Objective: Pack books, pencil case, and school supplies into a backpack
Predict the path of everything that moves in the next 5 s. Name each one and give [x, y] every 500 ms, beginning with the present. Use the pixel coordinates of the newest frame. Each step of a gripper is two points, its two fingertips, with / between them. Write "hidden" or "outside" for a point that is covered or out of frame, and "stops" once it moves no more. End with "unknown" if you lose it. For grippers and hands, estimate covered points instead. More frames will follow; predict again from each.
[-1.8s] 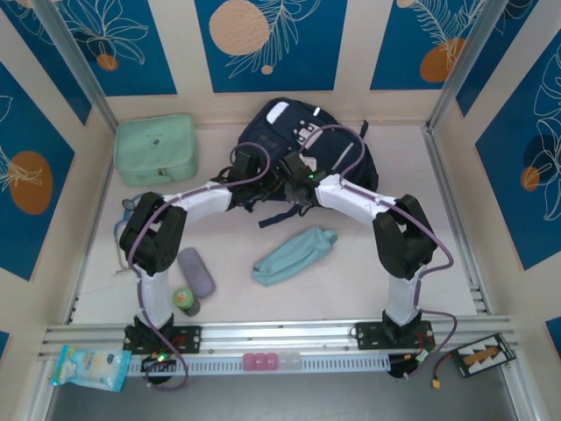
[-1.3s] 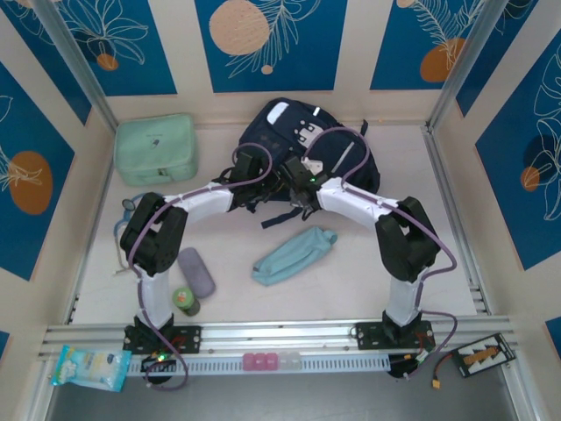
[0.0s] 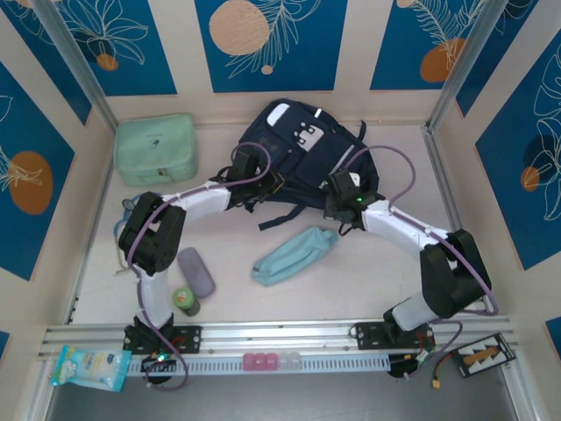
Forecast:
navy backpack: [307, 156] [313, 159] [309, 162] [299, 164] [298, 165] [299, 164] [300, 163] [295, 164] [282, 166] [270, 168] [270, 168]
left gripper: [280, 187]/[284, 182] [274, 177]/[278, 172] [257, 166]/[260, 162] [244, 186]/[253, 174] [246, 195]/[254, 185] [253, 191]/[257, 186] [256, 188]/[259, 184] [250, 189]/[253, 184] [236, 189]/[240, 185] [223, 189]/[226, 185] [221, 194]/[226, 188]
right gripper: [326, 204]/[325, 200] [320, 207]/[320, 202] [295, 204]/[294, 198] [267, 206]/[266, 200] [262, 208]/[260, 203] [278, 208]/[277, 203] [307, 207]/[306, 202] [307, 209]/[306, 204] [274, 214]/[272, 208] [240, 218]/[238, 212] [240, 218]/[238, 212]

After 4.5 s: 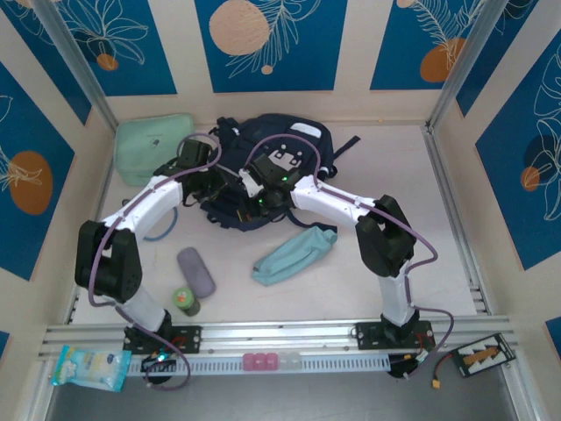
left gripper: [223, 189]/[226, 185] [221, 194]/[226, 188] [219, 198]/[225, 191] [221, 198]/[226, 191] [224, 196]/[228, 191] [225, 198]/[229, 193] [227, 199]/[231, 195] [237, 220]/[240, 216] [252, 222]/[257, 216] [266, 212]/[274, 207] [265, 208]/[272, 203]
right gripper: [240, 218]/[238, 212] [240, 218]/[238, 212] [239, 218]/[238, 212] [249, 219]/[248, 213] [261, 220]/[260, 215] [282, 208]/[281, 203] [303, 197]/[302, 191] [320, 193]/[319, 187] [329, 191]/[328, 183] [338, 185]/[337, 179] [341, 184]/[339, 177]

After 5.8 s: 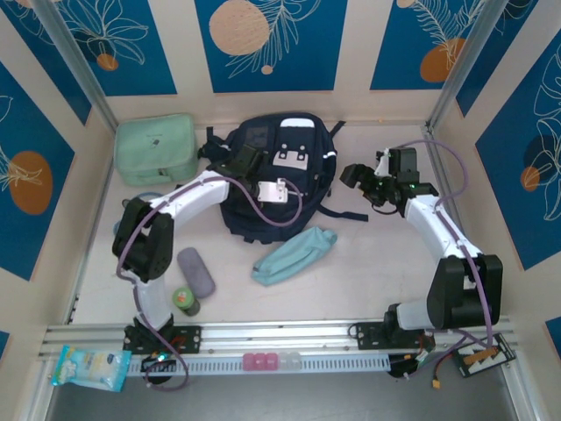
left gripper: [257, 202]/[261, 199] [255, 198]/[260, 195] [254, 194]/[258, 190] [252, 191]/[256, 188] [251, 192]/[254, 189] [251, 192]/[254, 189] [250, 192]/[254, 189] [250, 192]/[254, 189] [250, 192]/[253, 189] [252, 189]/[255, 186] [253, 188]/[256, 184]
right gripper: [343, 182]/[341, 176] [329, 176]/[328, 167] [315, 170]/[315, 158] [307, 172]/[306, 160] [313, 182]/[310, 174] [310, 181]/[308, 173] [310, 181]/[307, 174] [310, 182]/[307, 176] [309, 182]/[307, 177] [307, 191]/[305, 186] [303, 199]/[301, 193]

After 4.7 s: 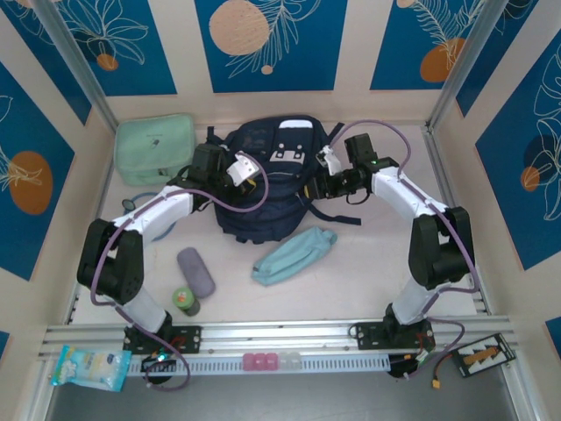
left gripper: [252, 189]/[256, 185] [253, 188]/[256, 184] [256, 187]/[259, 183] [262, 186]/[265, 183] [263, 185]/[267, 182] [265, 186]/[268, 182] [266, 188]/[270, 184] [263, 186]/[265, 174] [281, 207]/[283, 194] [291, 212]/[298, 199] [288, 207]/[294, 199]
right gripper: [307, 194]/[305, 189] [300, 201]/[299, 196] [293, 210]/[291, 202] [301, 210]/[296, 196] [323, 193]/[315, 175] [310, 190]/[306, 169] [303, 190]/[292, 168] [296, 186]/[289, 175] stops

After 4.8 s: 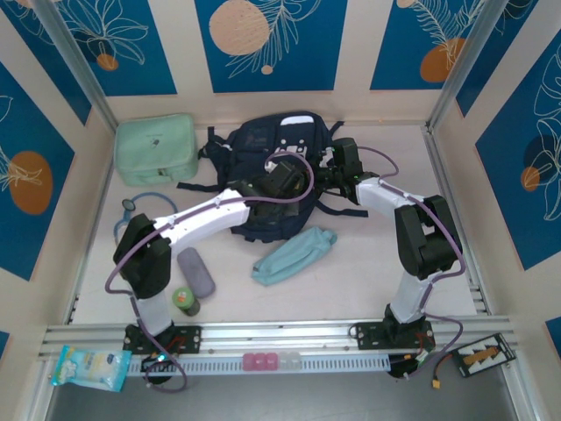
navy backpack: [276, 174] [276, 174] [281, 173] [286, 173] [291, 173] [298, 174] [304, 174] [306, 173] [304, 169] [299, 163] [295, 159]
left gripper: [288, 209]/[295, 198] [288, 203]/[291, 199] [273, 211]/[276, 207] [276, 211]/[278, 207] [278, 211]/[280, 206] [271, 207]/[274, 203] [257, 197]/[260, 193] [253, 188]/[257, 184] [246, 185]/[250, 179] [233, 180]/[236, 167] [226, 177]/[229, 160]
right gripper: [294, 186]/[287, 175] [294, 186]/[287, 175] [307, 185]/[300, 175] [308, 187]/[301, 176] [309, 188]/[302, 178] [315, 187]/[308, 177] [325, 182]/[318, 172] [327, 177]/[319, 165] [324, 180]/[313, 168] [320, 199]/[305, 188] [320, 217]/[302, 205]

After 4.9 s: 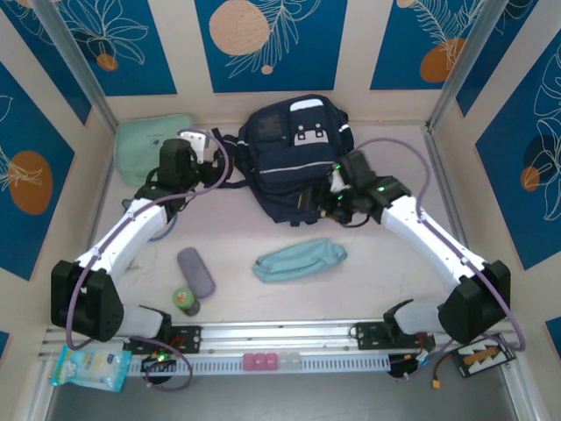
light blue pencil case: [299, 261] [313, 255] [326, 250] [337, 246] [337, 246] [337, 246] [337, 246] [338, 245] [339, 243] [344, 233] [355, 211]
left gripper: [222, 175]/[224, 158] [243, 181]/[249, 168] [264, 187]/[273, 178] [281, 192]/[293, 186] [283, 192]/[294, 188] [287, 182]/[292, 179] [293, 167]/[297, 164] stops
right gripper: [317, 215]/[299, 203] [331, 223]/[313, 210] [345, 232]/[328, 217] [356, 239]/[339, 223] [354, 239]/[337, 222] [359, 243]/[342, 223] [361, 264]/[345, 238] [359, 262]/[346, 240] [355, 255]/[347, 239] [359, 241]/[354, 230] [371, 220]/[367, 212]

